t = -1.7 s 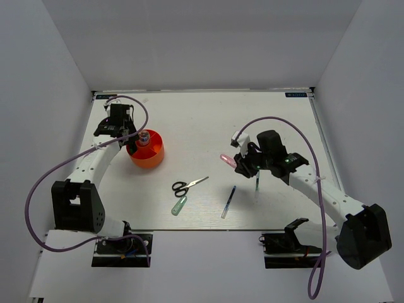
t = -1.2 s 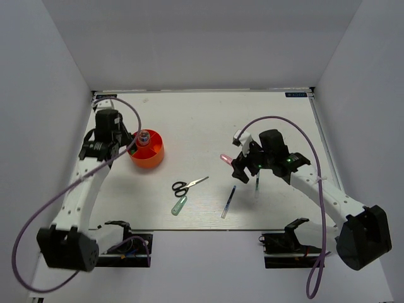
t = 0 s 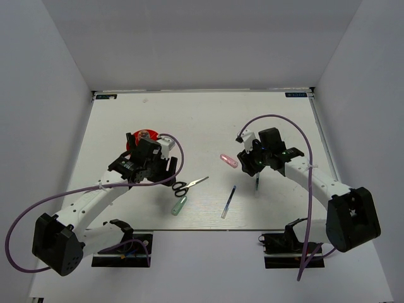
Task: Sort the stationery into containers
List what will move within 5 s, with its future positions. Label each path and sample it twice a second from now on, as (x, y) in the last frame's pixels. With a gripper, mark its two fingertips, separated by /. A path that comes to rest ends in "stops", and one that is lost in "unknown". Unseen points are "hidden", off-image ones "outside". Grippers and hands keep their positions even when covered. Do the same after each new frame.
robot's left gripper: (161, 176)/(175, 180) (160, 176)/(174, 181) (160, 176)/(174, 181) (160, 176)/(174, 181) (159, 176)/(174, 181) (159, 176)/(173, 181) (159, 176)/(173, 181) (158, 176)/(173, 181) (157, 176)/(172, 181) (159, 177)/(173, 182) (179, 173)/(190, 174)
robot's right gripper: (243, 169)/(251, 161) (242, 170)/(250, 162) (243, 170)/(250, 162) (242, 173)/(248, 165) (234, 165)/(239, 159) (232, 167)/(238, 159) (232, 168)/(237, 161) (232, 167)/(236, 161) (233, 165)/(235, 162) (233, 168)/(235, 165) (228, 166)/(230, 162)

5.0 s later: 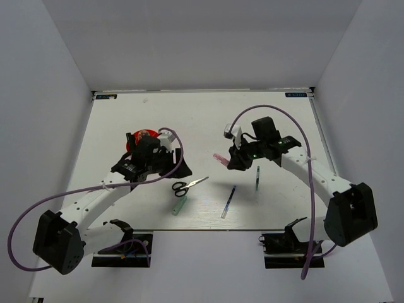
pink translucent correction tape: (223, 160) (222, 165) (221, 163) (220, 163) (219, 163) (218, 163) (217, 162) (187, 139) (163, 125) (152, 124) (146, 124)
robot's left gripper: (180, 171)/(191, 172) (200, 157)/(208, 153) (207, 157)/(214, 153) (210, 162)/(216, 158) (214, 158)/(219, 155) (216, 160)/(218, 159) (218, 160)/(219, 159) (194, 139)/(196, 138) (155, 114)/(157, 114) (151, 121)/(153, 121) (144, 119)/(146, 118)
robot's right gripper: (228, 167)/(229, 163) (227, 172)/(229, 167) (227, 169)/(228, 165) (224, 168)/(226, 164) (223, 169)/(225, 165) (223, 169)/(225, 165) (221, 176)/(228, 159) (224, 175)/(231, 157) (229, 169)/(229, 169) stops

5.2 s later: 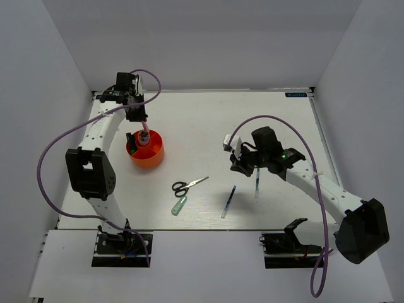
pink translucent correction tape: (144, 124) (143, 126) (143, 127) (143, 136) (144, 138) hidden (144, 138) stops
robot's left gripper: (143, 120)/(145, 120) (142, 122)/(145, 122) (142, 123)/(144, 123) (137, 125)/(147, 125) (136, 123)/(146, 122) (141, 128)/(151, 127) (172, 184)/(183, 190) (190, 165)/(203, 171) (177, 191)/(185, 196) (178, 195)/(185, 199) (179, 197)/(186, 201)
robot's right gripper: (231, 169)/(231, 169) (231, 168)/(231, 168) (231, 168)/(231, 168) (231, 168)/(232, 167) (229, 174)/(236, 156) (236, 164)/(236, 164) (234, 178)/(242, 165) (239, 173)/(242, 168) stops

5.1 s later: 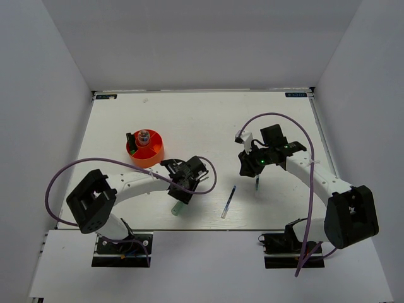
green translucent correction tape: (179, 206) (179, 206) (179, 206) (179, 206) (180, 205) (180, 181) (170, 131) hidden (152, 118) (146, 122) (145, 126)
robot's left gripper: (179, 198)/(186, 202) (177, 200)/(184, 203) (177, 201)/(185, 205) (178, 201)/(185, 205) (179, 201)/(184, 204) (185, 177)/(190, 179) (169, 123)/(175, 124) (153, 104)/(158, 104) (150, 109)/(155, 109) (145, 116)/(150, 116) (144, 119)/(149, 119)

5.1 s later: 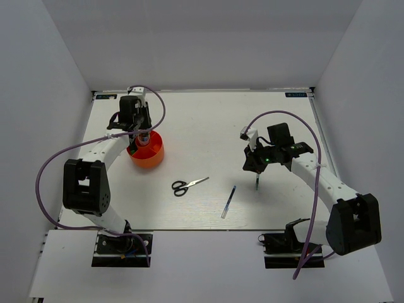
robot's left gripper: (145, 120)/(149, 120) (145, 124)/(149, 123) (145, 124)/(149, 123) (144, 124)/(150, 124) (141, 125)/(151, 125) (133, 107)/(147, 107) (164, 131)/(168, 132) (167, 177)/(178, 182) (165, 182)/(176, 188) stops
robot's right gripper: (243, 168)/(243, 168) (244, 168)/(244, 168) (244, 168)/(244, 168) (244, 167)/(244, 167) (244, 167)/(244, 167) (239, 173)/(249, 160) (244, 168)/(245, 166) (244, 171)/(251, 164) (258, 165)/(260, 164) (260, 170)/(265, 169) (256, 172)/(261, 171)

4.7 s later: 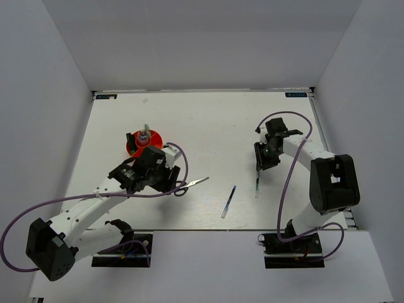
green pen: (258, 182) (258, 182) (259, 182) (258, 183) (244, 164) (198, 138) (164, 126) (152, 132) (151, 138) (154, 140) (157, 138)
robot's left gripper: (164, 181)/(175, 188) (164, 181)/(175, 187) (164, 180)/(175, 187) (162, 179)/(174, 186) (156, 172)/(168, 178) (129, 160)/(143, 161) (125, 160)/(139, 160) (124, 159)/(138, 159) (124, 159)/(138, 159) (133, 160)/(138, 160) (151, 170)/(163, 173)
robot's right gripper: (257, 170)/(262, 169) (256, 172)/(260, 171) (257, 171)/(260, 171) (257, 171)/(257, 171) (239, 154)/(239, 154) (189, 119)/(189, 119) (156, 116)/(156, 116) (145, 124)/(145, 124) (145, 131)/(147, 126) (165, 131)/(167, 128) (216, 173)/(225, 166)

